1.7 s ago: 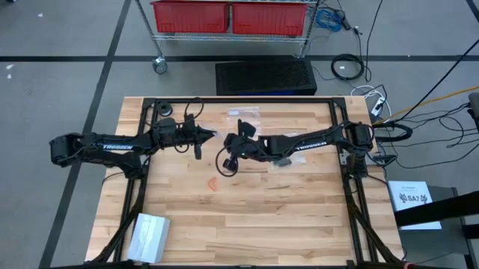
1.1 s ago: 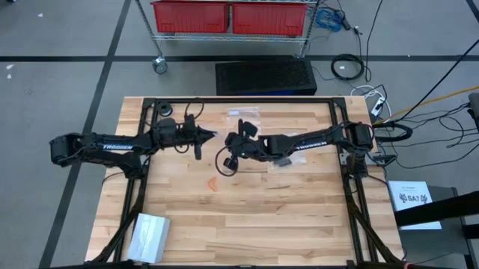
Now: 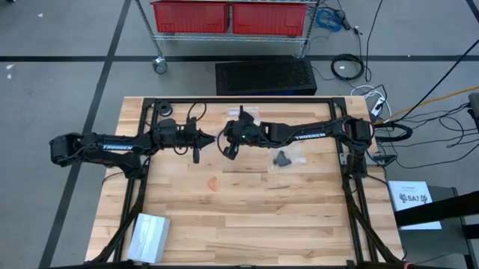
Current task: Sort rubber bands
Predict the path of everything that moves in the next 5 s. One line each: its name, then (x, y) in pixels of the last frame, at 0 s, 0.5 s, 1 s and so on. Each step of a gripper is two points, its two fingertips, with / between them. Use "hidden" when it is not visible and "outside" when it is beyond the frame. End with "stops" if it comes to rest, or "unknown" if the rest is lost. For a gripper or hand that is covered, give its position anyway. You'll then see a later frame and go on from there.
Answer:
robot's left gripper: (218, 139)/(218, 139) (218, 138)/(218, 138) (218, 138)/(218, 138) (220, 141)/(220, 141) (227, 143)/(227, 143) (223, 136)/(223, 136) (221, 134)/(221, 134) (221, 136)/(221, 136) stops
robot's right gripper: (224, 133)/(224, 133) (220, 139)/(221, 136) (225, 135)/(228, 129) (236, 138)/(240, 132) (239, 134)/(242, 128) (236, 170)/(237, 163) (218, 189)/(218, 181) (212, 189)/(213, 179) (232, 182)/(232, 182) (245, 171)/(245, 171) (242, 137)/(242, 137)

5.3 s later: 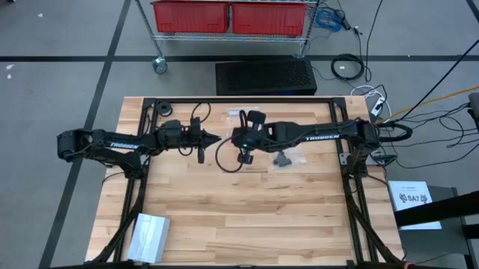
clear bag of orange bands: (235, 143) (235, 143) (235, 143) (235, 143) (235, 144) (234, 146) (231, 148) (220, 148) (208, 149) (212, 171) (220, 179)
robot's left gripper: (222, 138)/(222, 138) (222, 138)/(222, 138) (221, 138)/(221, 138) (222, 138)/(222, 138) (221, 138)/(222, 138) (221, 137)/(222, 138) (220, 134)/(220, 135) (218, 138)/(218, 138) (215, 140)/(215, 140) (226, 179)/(226, 180) (239, 180)/(239, 185)
robot's right gripper: (240, 134)/(240, 134) (237, 141)/(237, 141) (236, 143)/(236, 143) (235, 141)/(235, 141) (231, 146)/(232, 141) (236, 150)/(238, 143) (261, 161)/(262, 156) (262, 175)/(262, 175) (262, 178)/(262, 178) (264, 182)/(264, 182) (252, 181)/(253, 178)

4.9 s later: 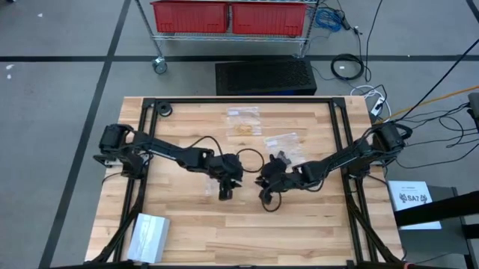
orange rubber band: hidden (216, 170) (217, 172) (220, 171) (224, 167) (225, 167) stops
clear bag of orange bands: (220, 180) (221, 175) (221, 173) (222, 170) (226, 165) stops
robot's left gripper: (241, 181)/(241, 186) (225, 168)/(225, 168) (214, 153)/(215, 153) (208, 150)/(208, 151) (212, 152)/(213, 157) (219, 154)/(220, 160) (221, 158)/(221, 160) (221, 161)/(221, 161) stops
robot's right gripper: (256, 182)/(257, 179) (239, 175)/(243, 169) (229, 164)/(233, 160) (232, 159)/(232, 159) (234, 158)/(234, 158) (233, 160)/(233, 159) (233, 161)/(233, 161) (229, 160)/(229, 157) (224, 162)/(225, 156) (222, 162)/(223, 155) (218, 161)/(218, 157)

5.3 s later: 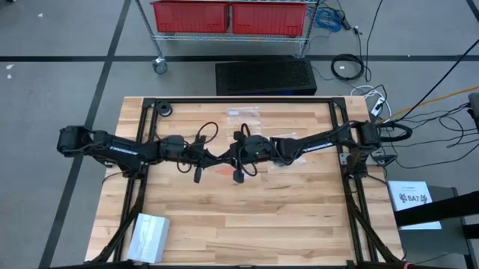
orange rubber band: (225, 171) (222, 170) (222, 171) (220, 172) (226, 177) (230, 178) (232, 179) (232, 179) (227, 177) (216, 171) (213, 173)
clear bag of orange bands: (227, 168) (226, 169) (227, 170) (225, 170) (231, 173) (232, 173) (233, 173) (233, 173) (230, 169) (218, 163) (216, 164)
robot's left gripper: (223, 162)/(223, 162) (223, 161)/(223, 161) (223, 160)/(223, 160) (223, 160)/(223, 160) (222, 160)/(222, 160) (219, 152)/(220, 156) (216, 154)/(217, 160) (222, 168)/(222, 168) (219, 166)/(219, 166) (203, 157)/(203, 158) (217, 170)/(217, 170)
robot's right gripper: (219, 159)/(219, 159) (227, 160)/(227, 160) (240, 162)/(240, 161) (250, 166)/(250, 165) (255, 166)/(255, 165) (263, 160)/(264, 154) (267, 171)/(267, 170) (262, 157)/(262, 157) (254, 136)/(254, 136) (246, 132)/(246, 132) (243, 142)/(243, 142)

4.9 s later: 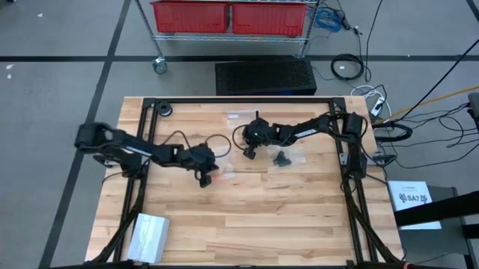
orange rubber band: (215, 173) (206, 174) (203, 173) hidden hidden hidden hidden hidden hidden hidden hidden
clear bag of orange bands: (218, 164) (207, 165) (204, 163) stops
clear bag of yellow bands: (244, 125) (245, 134) (245, 146) (245, 146) (245, 150) (245, 155) (245, 159) stops
clear bag of black bands: (285, 151) (285, 151) (285, 151) (285, 151) (285, 151) (285, 151) (285, 151) (285, 153) (287, 160) stops
robot's left gripper: (217, 167)/(217, 167) (209, 173)/(209, 173) (205, 168)/(205, 168) (204, 158)/(204, 158) (207, 155)/(207, 155) (206, 157)/(206, 157) (209, 155)/(209, 155) (215, 156)/(215, 156) (218, 156)/(218, 156) (218, 156)/(218, 156) (210, 144)/(210, 144)
robot's right gripper: (244, 140)/(244, 140) (246, 155)/(246, 155) (246, 183)/(246, 183) (246, 156)/(246, 156) (245, 159)/(245, 159) (249, 163)/(249, 163) (246, 160)/(246, 160) (288, 153)/(288, 153) (292, 167)/(292, 167) (292, 164)/(292, 164) (294, 160)/(294, 160)

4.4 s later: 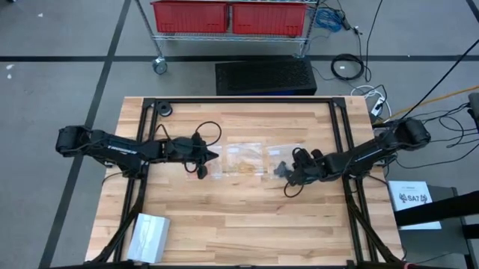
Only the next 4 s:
robot's left gripper: (218, 156)/(218, 156) (215, 147)/(215, 147) (183, 132)/(183, 132) (184, 132)/(184, 132) (181, 133)/(181, 133) (184, 135)/(184, 135) stops
robot's right gripper: (292, 165)/(292, 165) (293, 160)/(293, 160) (302, 160)/(302, 160) (304, 150)/(304, 150) (303, 150)/(303, 150) (301, 147)/(301, 147) (302, 143)/(302, 143) (304, 134)/(304, 134) (304, 133)/(304, 133)

